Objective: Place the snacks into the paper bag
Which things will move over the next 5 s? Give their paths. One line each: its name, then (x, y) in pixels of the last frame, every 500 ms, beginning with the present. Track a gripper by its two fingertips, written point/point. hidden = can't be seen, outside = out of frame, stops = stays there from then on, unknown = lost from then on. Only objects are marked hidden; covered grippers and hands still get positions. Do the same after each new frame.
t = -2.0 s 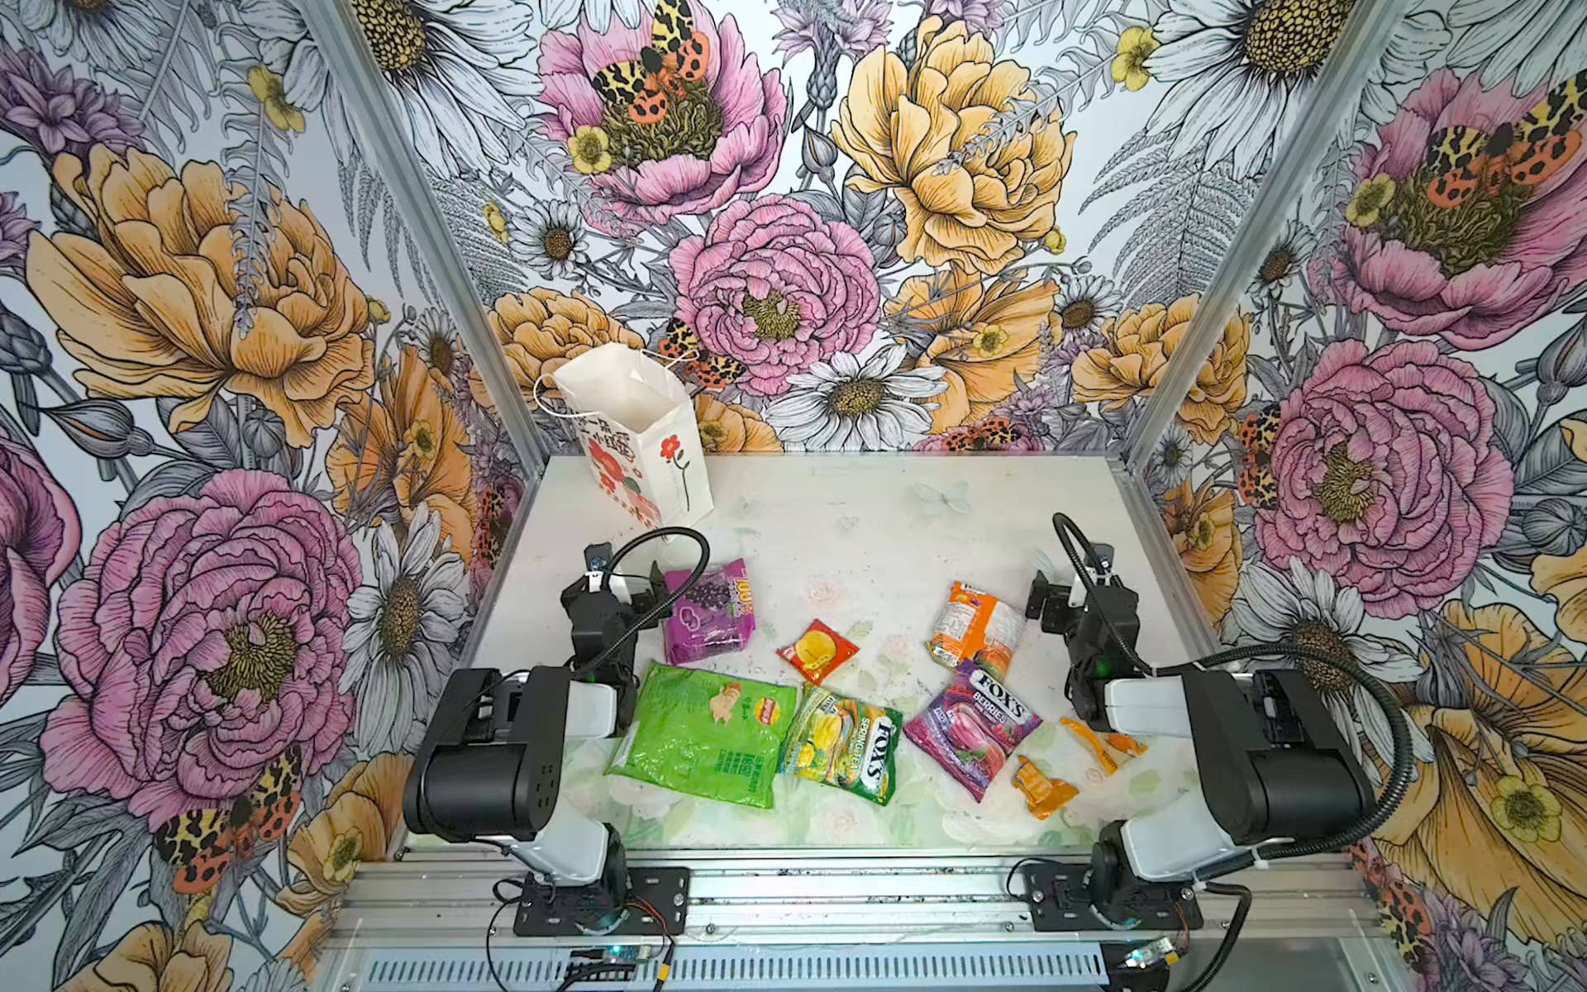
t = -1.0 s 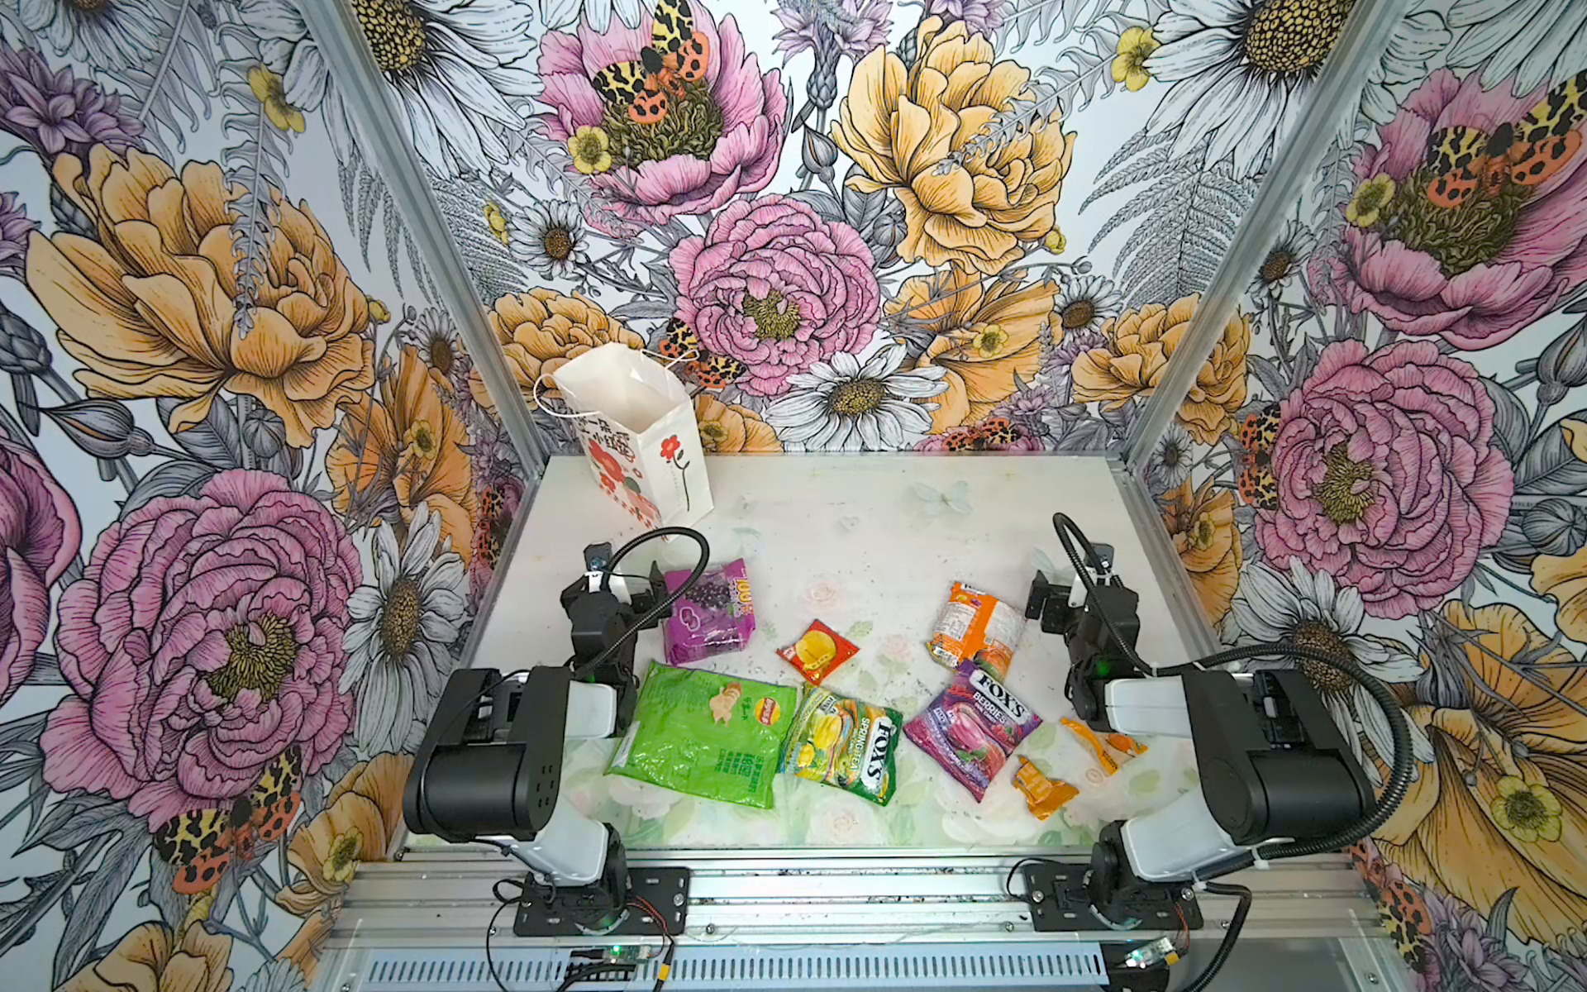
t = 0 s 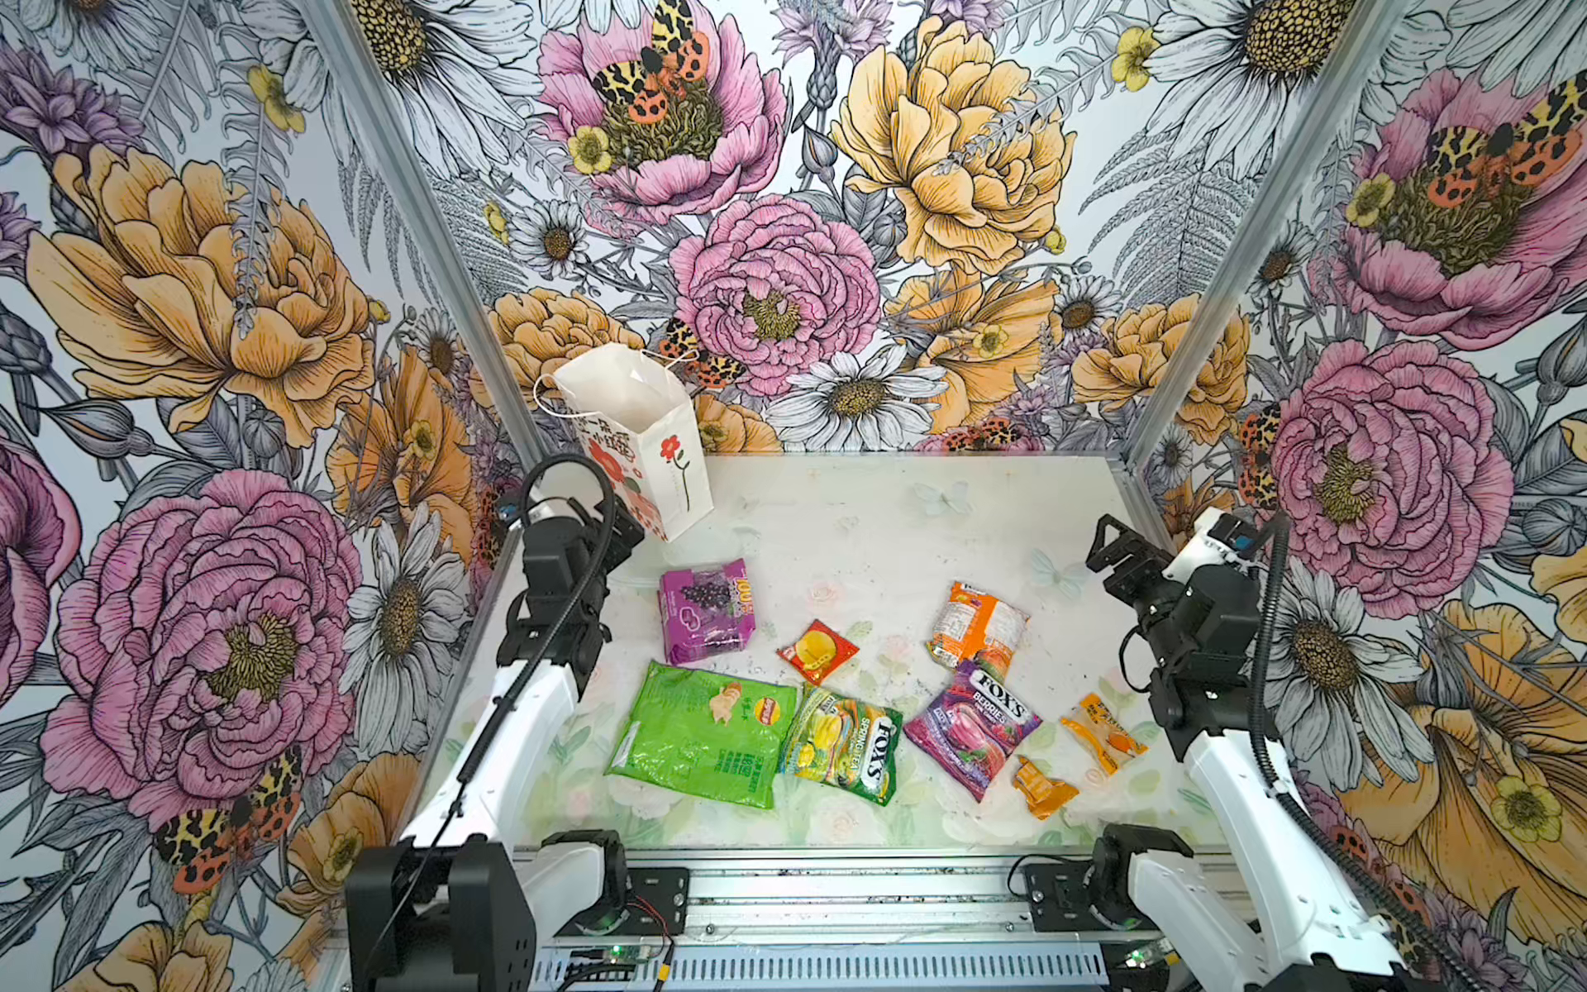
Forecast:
white paper bag with red flower print: (635, 441) (635, 441) (635, 441) (635, 441) (635, 441) (638, 441) (652, 440) (713, 430) (810, 461) (840, 492) (815, 502)
robot's left gripper: (568, 540)/(619, 500) (625, 464)/(668, 415) (604, 459)/(638, 405) (600, 432)/(634, 384) (606, 432)/(628, 398) (619, 440)/(634, 414) (630, 430)/(632, 428) (688, 422)/(689, 421) (777, 447)/(778, 447) (804, 483)/(805, 482) (761, 500)/(762, 500)
robot's right gripper: (1104, 518)/(1155, 552) (1056, 550)/(1102, 578) (1026, 561)/(1075, 582) (1018, 571)/(1068, 591) (1015, 578)/(1065, 597) (1016, 581)/(1066, 600) (1019, 583)/(1070, 603) (1019, 585)/(1070, 605) (1014, 585)/(1063, 605) (973, 613)/(1017, 629) (846, 688)/(896, 680)

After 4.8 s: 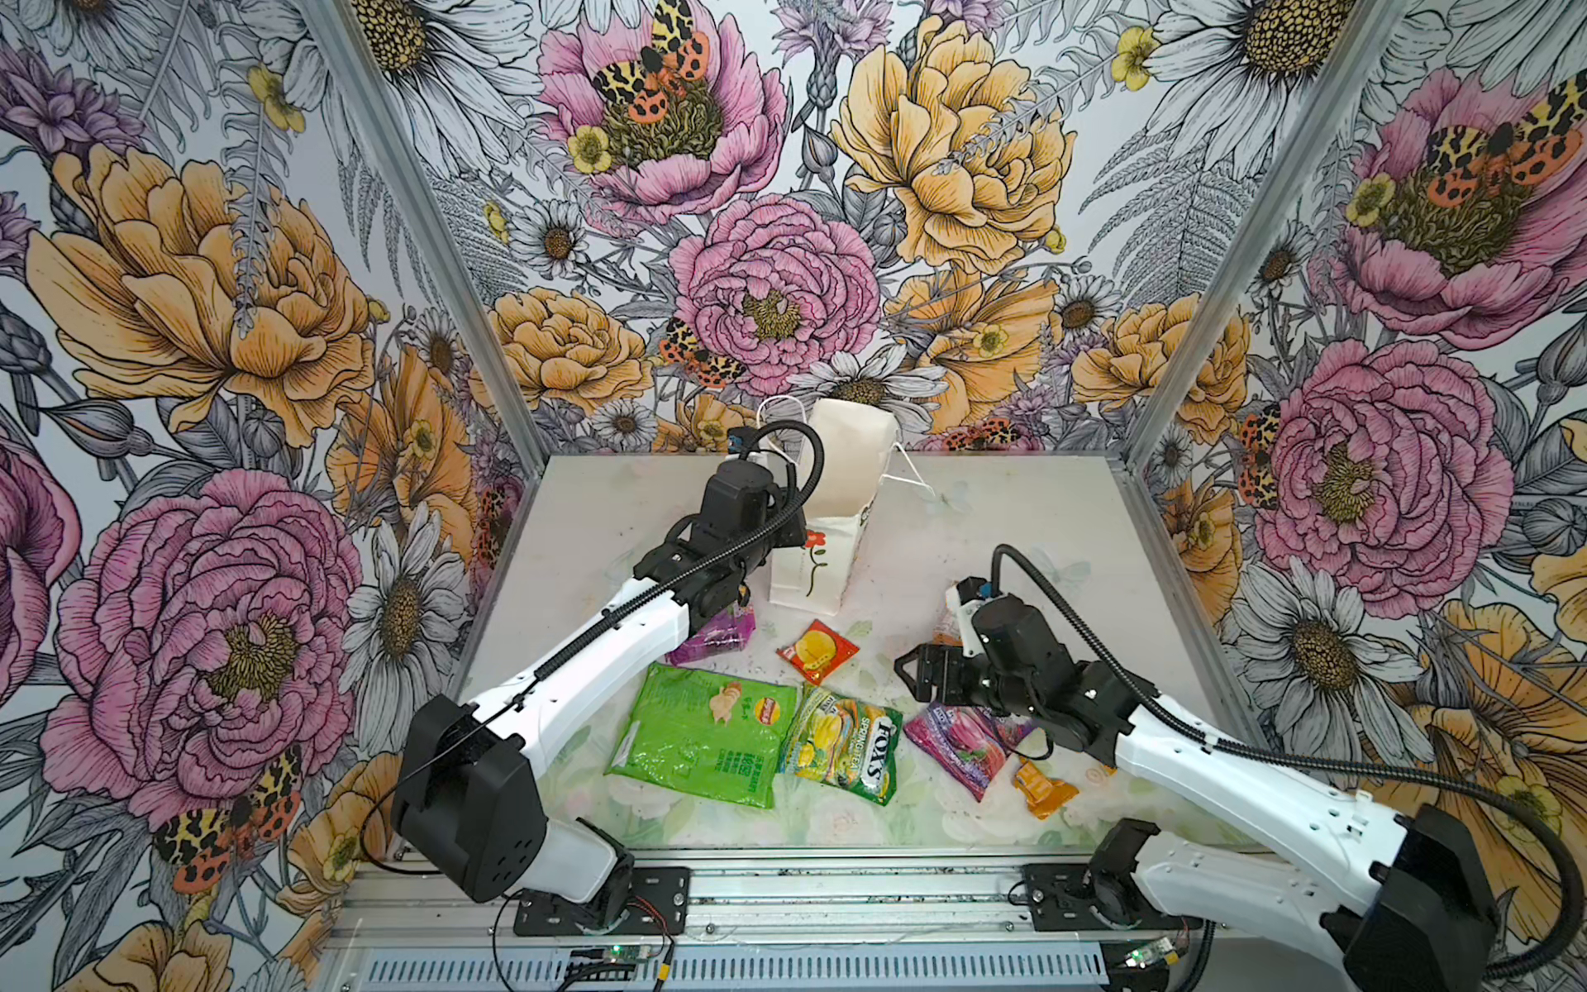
white paper bag with red flower print: (826, 501) (798, 503) (796, 505) (794, 506) (787, 497) (738, 462) (727, 461) (717, 466) (711, 468) stops
robot's left gripper: (788, 495)/(789, 495) (750, 499)/(752, 498) (728, 475)/(776, 471) (736, 482)/(784, 477) (748, 476)/(750, 476) (679, 465)/(680, 465) (679, 456)/(681, 456) (678, 471)/(679, 471) (669, 472)/(670, 471) stops
robot's right gripper: (898, 665)/(945, 668) (818, 694)/(867, 683) (833, 669)/(884, 663) (835, 678)/(885, 671) (805, 707)/(852, 697) (741, 715)/(786, 703) (777, 720)/(823, 717) (750, 721)/(795, 721) (749, 716)/(778, 718) (761, 717)/(768, 717) (735, 712)/(773, 706)

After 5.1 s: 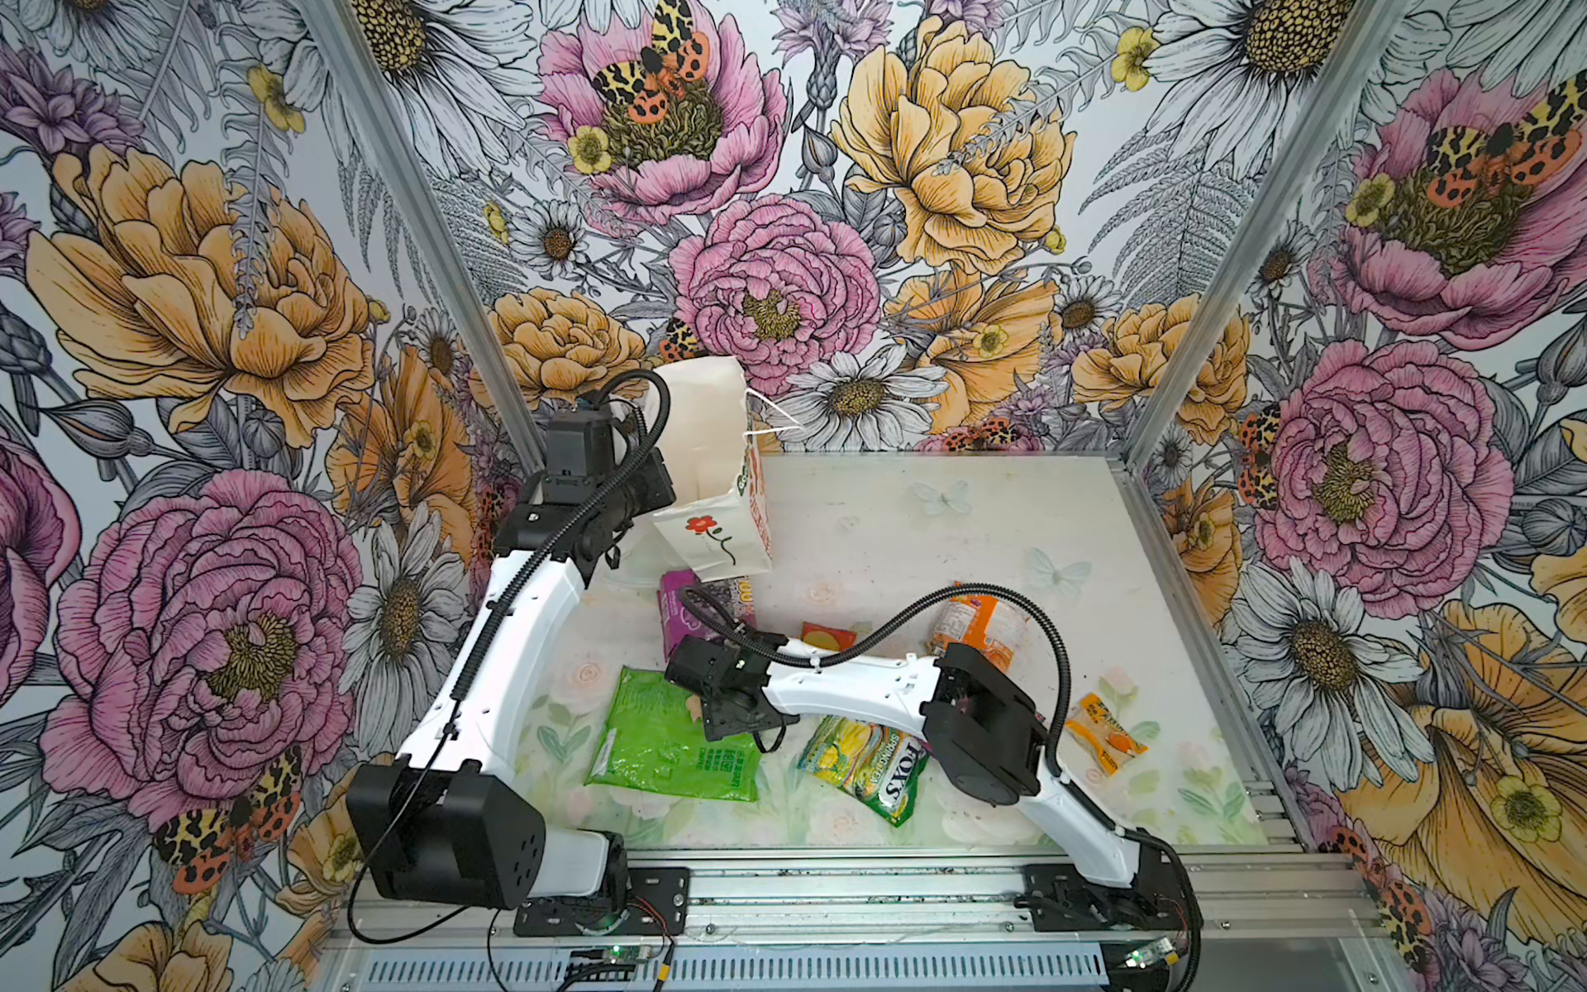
white paper bag with red flower print: (699, 466) (697, 466) (694, 466) (774, 466) (806, 476) (795, 484) (789, 486) (801, 493) (814, 502) stops
large green chips bag: (682, 734) (682, 734) (689, 732) (760, 707) (830, 681) (883, 610) (924, 512) (919, 432) (866, 407) (844, 442) (832, 469)
robot's left gripper: (657, 471)/(659, 471) (654, 471)/(655, 470) (651, 471)/(652, 470) (718, 458)/(719, 458) (769, 463)/(770, 463) (756, 481)/(757, 481) (750, 472)/(751, 472) (765, 470)/(766, 470) (778, 476)/(780, 476) stops
robot's right gripper: (724, 715)/(777, 705) (726, 715)/(764, 705) (756, 713)/(757, 713) (827, 691)/(828, 691) (859, 631)/(860, 631) (885, 579)/(886, 579) (946, 459)/(947, 459) (951, 371)/(952, 372) (884, 329)/(884, 330) (846, 382)/(846, 382) (836, 411)/(836, 411)

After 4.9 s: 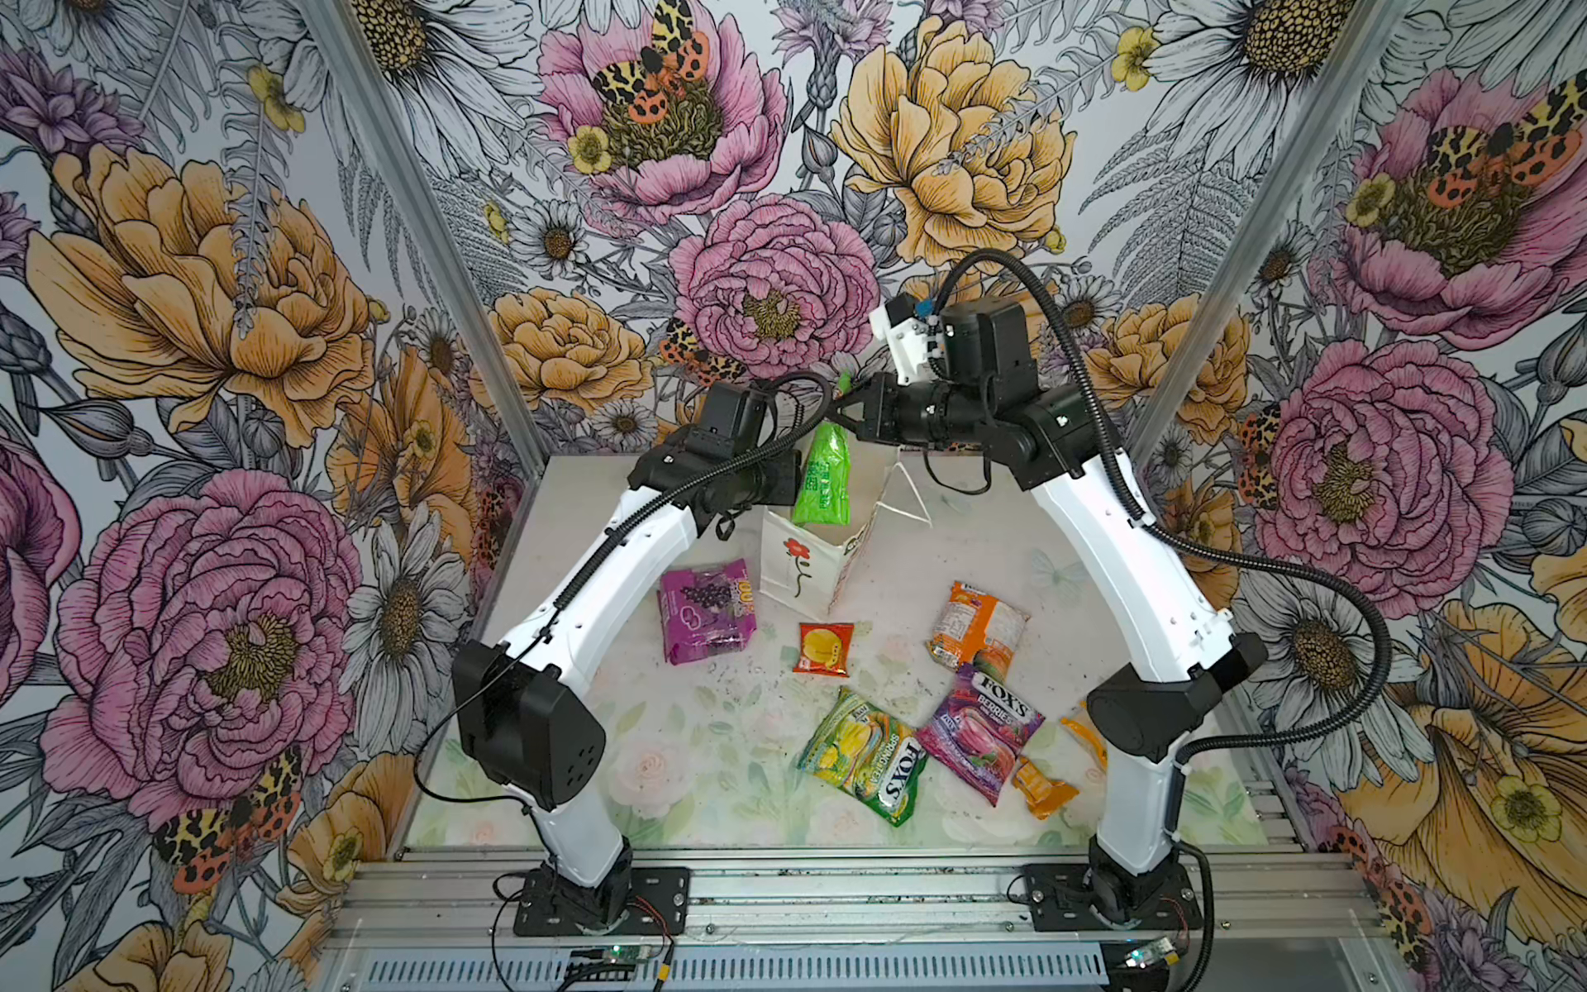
white paper bag with red flower print: (821, 508) (821, 507) (821, 506) (833, 511) (835, 511) (828, 511) (823, 512) (820, 513) (808, 507) (784, 495) (759, 483)
large green chips bag: (831, 466) (840, 484) (848, 502) (853, 519) (857, 523) (850, 525) (846, 526) (842, 525) (827, 515) (794, 503) (763, 489)
robot's left gripper: (789, 476)/(790, 476) (792, 476)/(793, 476) (795, 477)/(797, 477) (801, 482)/(802, 482) (796, 481)/(797, 481) (788, 478)/(789, 478) (785, 482)/(786, 482) (781, 483)/(782, 483) (766, 478)/(767, 478) (743, 481)/(744, 481) (722, 475)/(723, 475)
robot's right gripper: (831, 408)/(832, 409) (864, 431)/(865, 431) (858, 447)/(859, 447) (874, 470)/(875, 471) (894, 479)/(895, 479) (876, 482)/(877, 482) (852, 471)/(880, 476) (888, 451)/(922, 456) (860, 602)/(896, 599) (763, 686)/(811, 670) (724, 649)/(774, 632)

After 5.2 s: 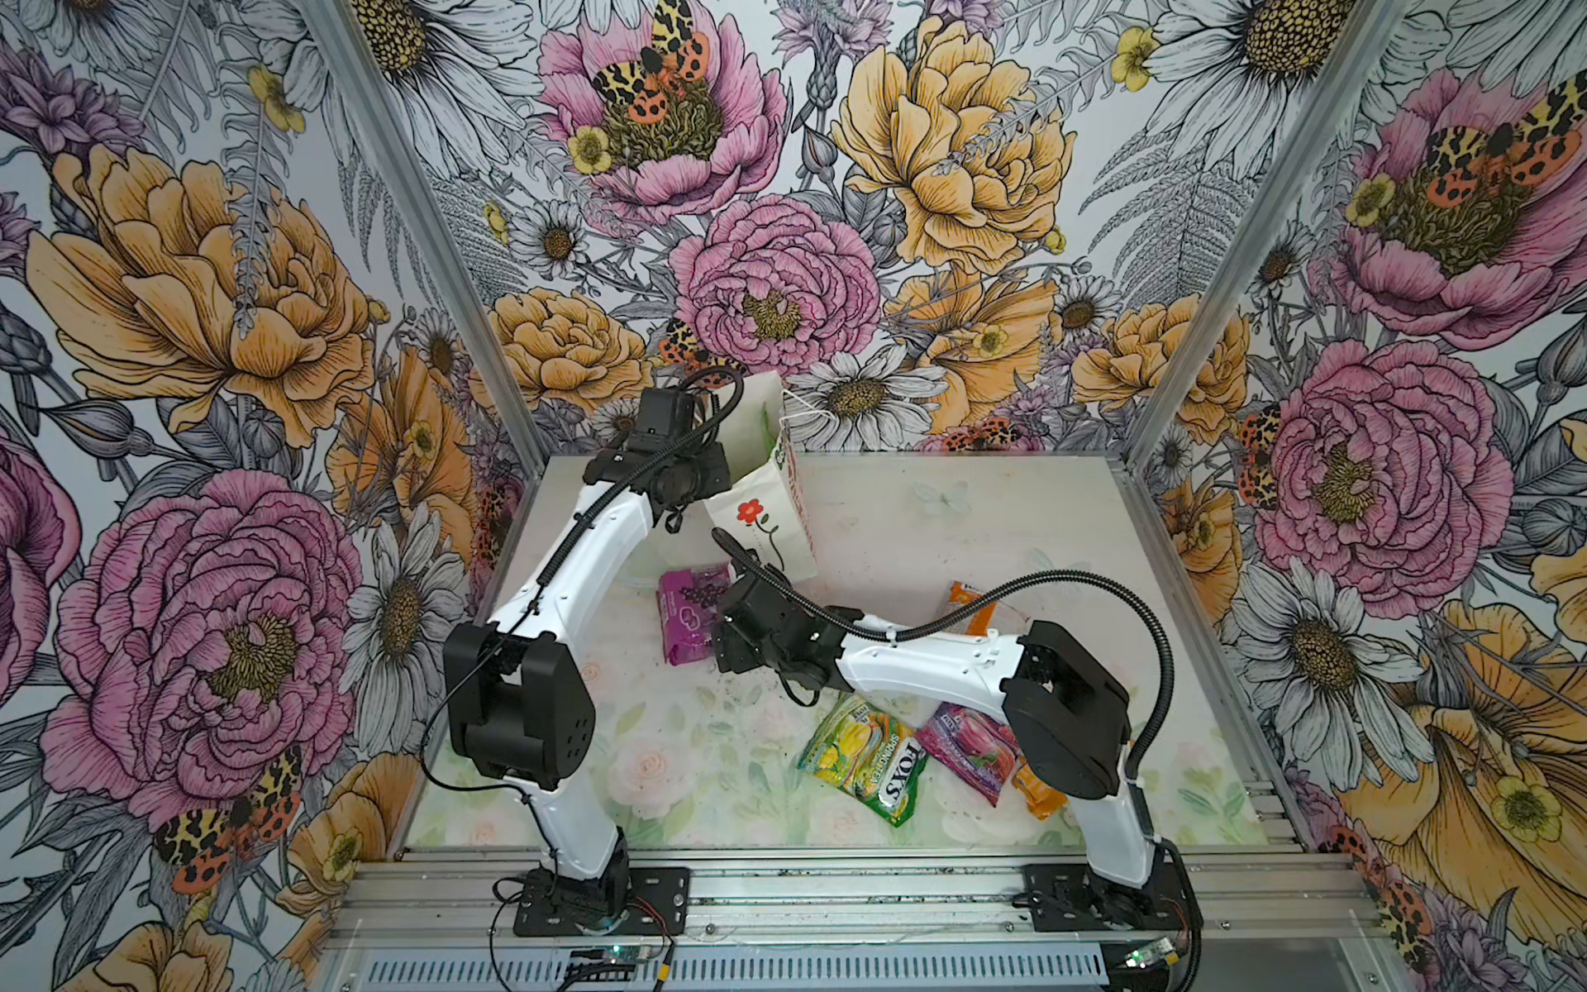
purple grape candy bag: (707, 610) (707, 614) (711, 633) (714, 652) (729, 662) (727, 662) (717, 660) (717, 658) (744, 653) (795, 631) (877, 602)
robot's right gripper: (715, 636)/(764, 620) (704, 581)/(749, 572) (705, 589)/(749, 579) (739, 649)/(783, 638) (764, 655)/(809, 658) (740, 666)/(781, 681) (737, 664)/(756, 678) (745, 667)/(749, 670) (768, 658)/(769, 658) (794, 620)/(794, 621) (882, 594)/(883, 594)

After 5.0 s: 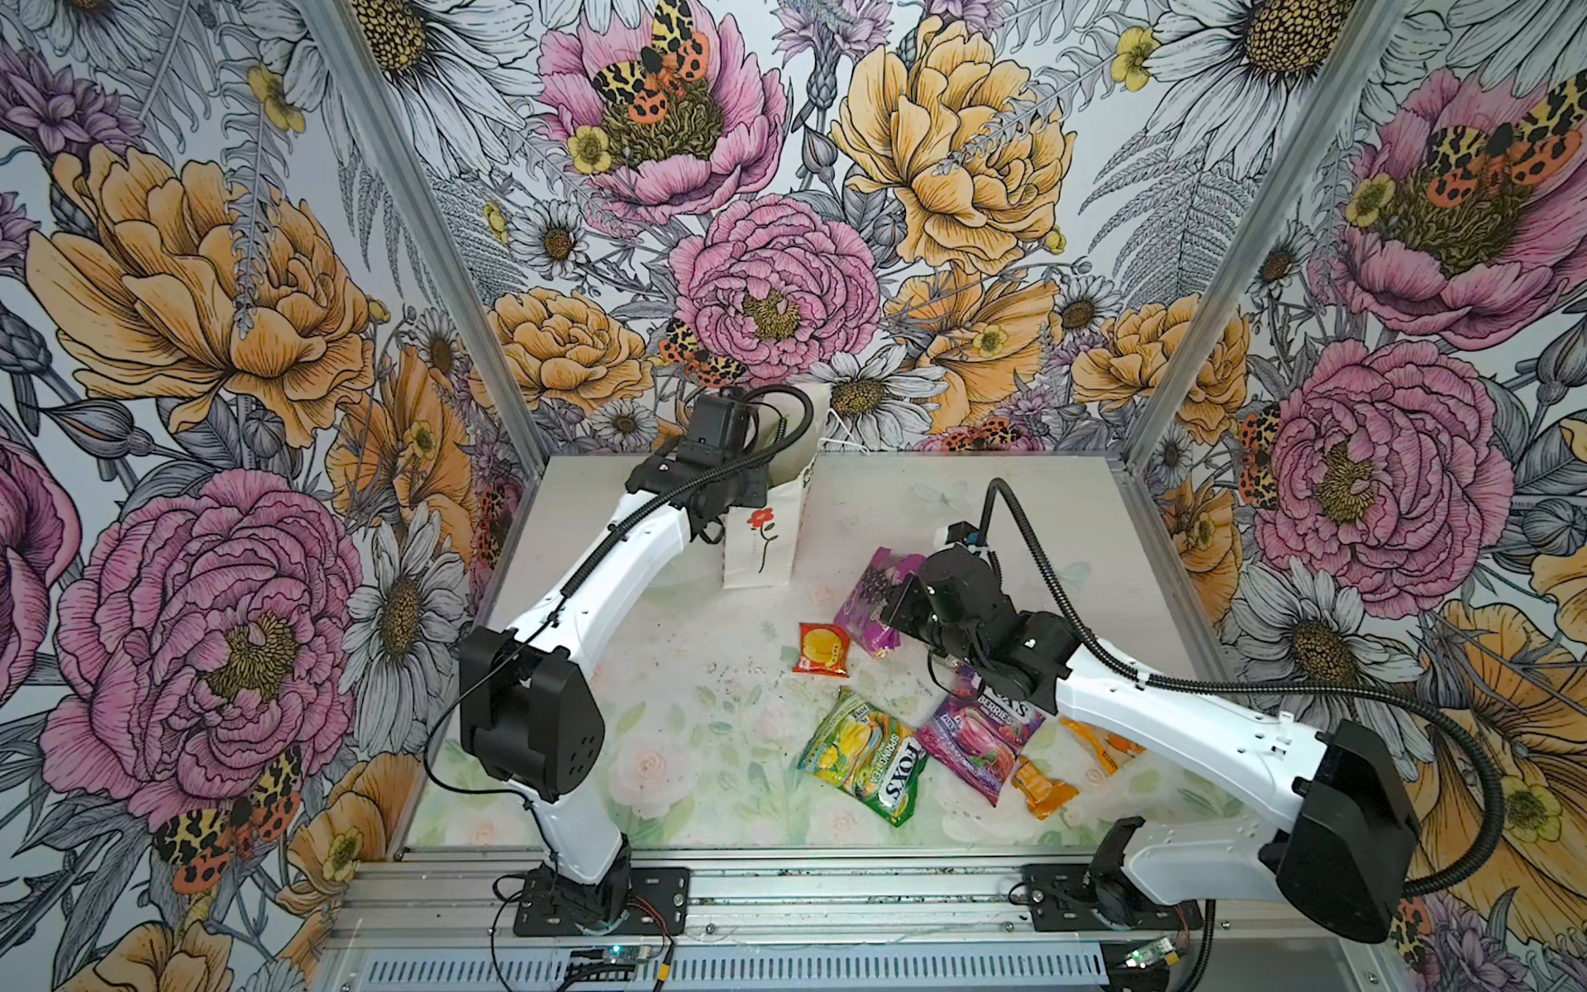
white paper bag with red flower print: (769, 486) (801, 517) (812, 514) (813, 531) stops
large green chips bag: (766, 486) (797, 528) (799, 527) (820, 554) (830, 562) stops
purple grape candy bag: (883, 600) (924, 600) (949, 596) (982, 531) (916, 504) (871, 507) (848, 526) (837, 534) (827, 538) stops
robot's left gripper: (743, 475)/(745, 475) (763, 475)/(764, 475) (761, 472)/(763, 473) (786, 484)/(787, 485) (794, 486)/(795, 486) stops
robot's right gripper: (887, 592)/(888, 593) (924, 592)/(925, 592) (952, 583)/(953, 583) (990, 528)/(991, 528) (934, 491)/(935, 492) (876, 499)/(877, 499) (858, 512)/(859, 512) (849, 515)/(850, 515) (837, 518)/(837, 519) stops

